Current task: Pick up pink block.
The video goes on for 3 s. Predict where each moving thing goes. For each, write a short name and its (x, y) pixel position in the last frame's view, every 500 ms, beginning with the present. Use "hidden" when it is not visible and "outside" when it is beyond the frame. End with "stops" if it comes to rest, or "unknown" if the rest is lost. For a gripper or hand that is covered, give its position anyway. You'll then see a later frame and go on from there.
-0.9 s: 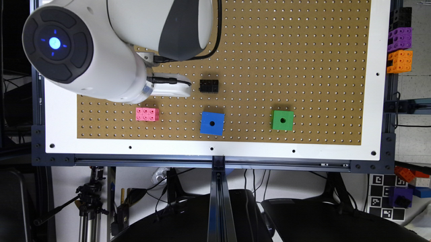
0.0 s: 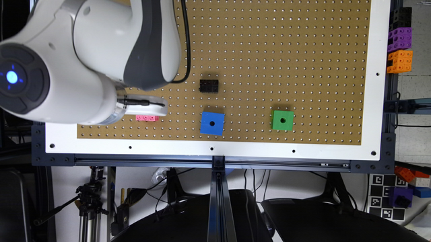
gripper: (136, 109) (139, 111) (137, 109) (141, 117) (147, 117) stops

